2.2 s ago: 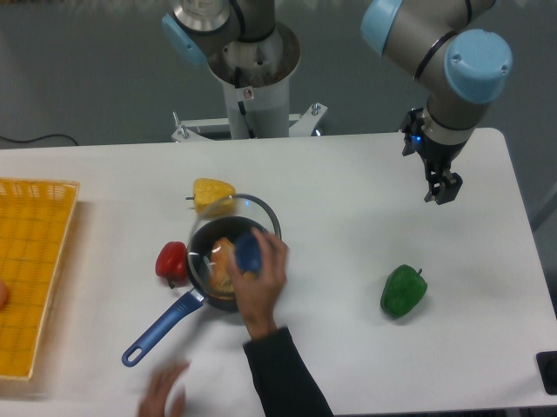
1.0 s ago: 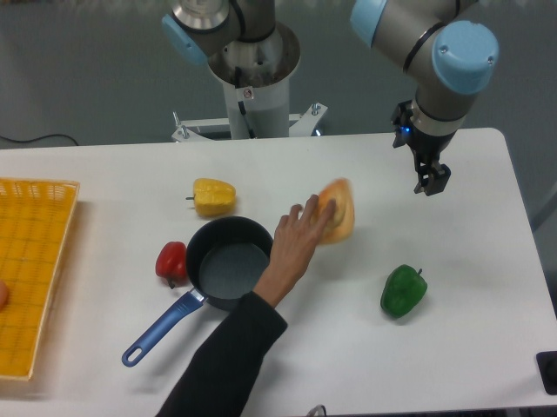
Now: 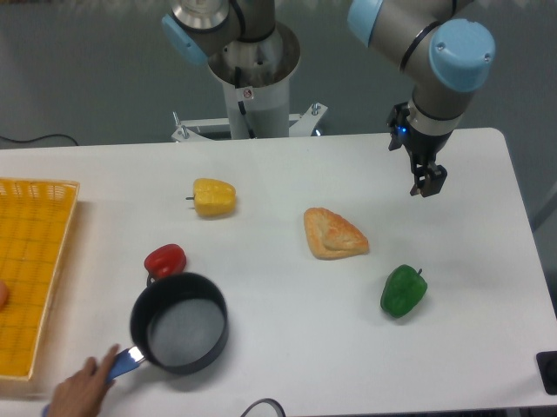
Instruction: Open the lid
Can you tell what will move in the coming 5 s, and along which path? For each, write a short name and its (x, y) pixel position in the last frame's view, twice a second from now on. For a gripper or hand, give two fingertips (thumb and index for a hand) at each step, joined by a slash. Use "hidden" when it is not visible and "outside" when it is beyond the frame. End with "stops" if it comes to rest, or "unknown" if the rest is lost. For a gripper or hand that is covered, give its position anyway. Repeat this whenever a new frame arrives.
glass lid with blue knob: (263, 412) (264, 412) (281, 414) hidden hidden (222, 323) (197, 258) (187, 249) stops
dark saucepan with blue handle: (167, 333) (160, 337) (160, 337) (160, 337) (164, 326) (179, 285) (180, 260) (176, 251) stops
red bell pepper: (165, 262) (183, 264) (261, 276) (319, 304) stops
hand on the left: (112, 382)/(117, 347) (161, 284)/(162, 256) (251, 282)/(268, 256) (251, 311)/(255, 278) (120, 363)/(114, 339) (133, 299)/(124, 277) (134, 248)/(127, 224) (130, 235)/(125, 207) (120, 241)/(116, 208) (135, 412)/(124, 390) outside
hand on the right: outside outside outside outside outside (214, 328)/(239, 302) (179, 256)/(200, 231) (166, 247)/(185, 221) (167, 247)/(184, 219) outside outside
gripper: (415, 191)/(395, 150) (416, 190)/(396, 149) (417, 189)/(396, 148) (415, 190)/(395, 149) (416, 190)/(395, 149) (416, 190)/(395, 149) (415, 191)/(395, 149) (413, 192)/(393, 150) (408, 194)/(387, 153) (405, 197)/(383, 156) (404, 197)/(382, 156)

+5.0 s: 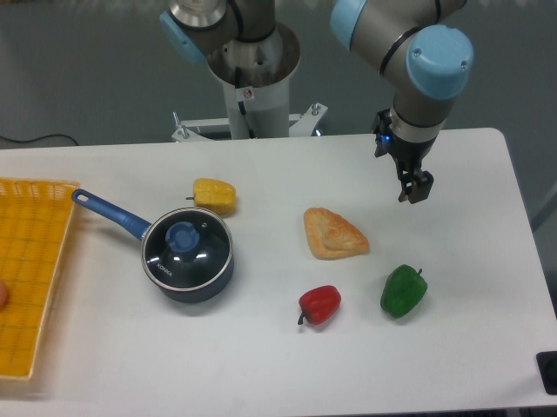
red bell pepper: (319, 304) (319, 304) (319, 304) (319, 304) (319, 304) (319, 304) (319, 304) (319, 304) (319, 304) (356, 315) (393, 326)
gripper: (404, 197)/(382, 156) (403, 197)/(381, 156) (370, 207)/(346, 167) (324, 209)/(298, 170) (246, 218)/(213, 184) (199, 235)/(165, 204) (188, 252)/(157, 219) (187, 254)/(157, 221) (190, 253)/(161, 219) (194, 249)/(166, 216) (195, 250)/(168, 218)

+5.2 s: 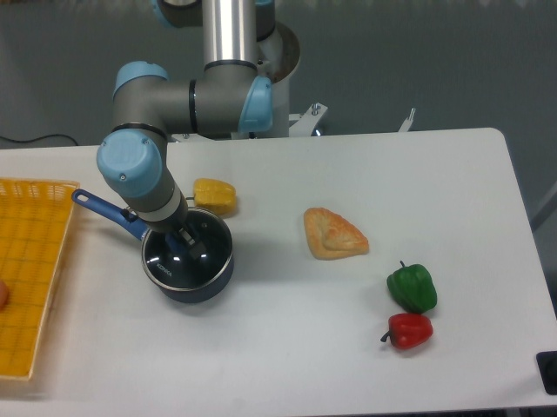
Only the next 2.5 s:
glass lid with blue knob: (187, 249) (186, 247) (188, 248) (198, 251) (219, 255) (238, 258)
gripper: (195, 249)/(170, 220) (193, 246)/(175, 225) (194, 245)/(179, 228) (204, 247)/(188, 230) (227, 251)/(210, 234) (254, 255)/(238, 237)

